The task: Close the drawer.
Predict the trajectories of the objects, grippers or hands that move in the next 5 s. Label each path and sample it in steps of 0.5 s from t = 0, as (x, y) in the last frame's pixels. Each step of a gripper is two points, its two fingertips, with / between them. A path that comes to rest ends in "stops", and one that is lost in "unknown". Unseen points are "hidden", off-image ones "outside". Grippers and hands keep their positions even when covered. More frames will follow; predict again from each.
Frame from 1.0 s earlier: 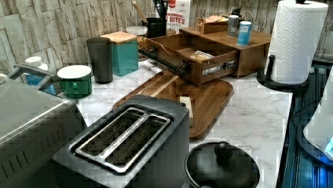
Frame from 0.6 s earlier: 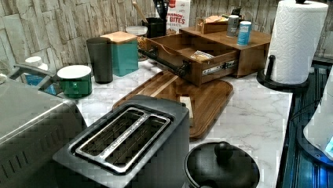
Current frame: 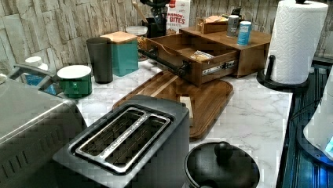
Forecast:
wooden drawer with black handle: (190, 57) (190, 57) (190, 57) (190, 57) (190, 57) (190, 57) (190, 57) (190, 57) (195, 55) (203, 53) (213, 51)
black robot gripper: (160, 31)/(163, 31) (155, 49)/(158, 49) (149, 58)/(152, 58) (142, 58)/(145, 59) (140, 58)/(143, 59) (140, 59)/(143, 60) (143, 70)/(146, 70) (149, 70)/(152, 70) (157, 65)/(161, 65) (166, 60)/(169, 61) (178, 58)/(181, 58)

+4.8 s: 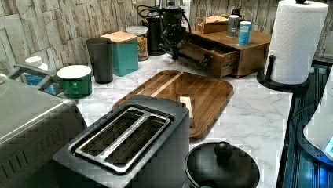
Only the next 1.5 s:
wooden drawer with black handle: (210, 51) (218, 49) (224, 48) (224, 48)
black robot gripper: (174, 59)/(177, 59) (185, 56)/(188, 56) (191, 55)/(194, 55) (191, 55)/(194, 55)

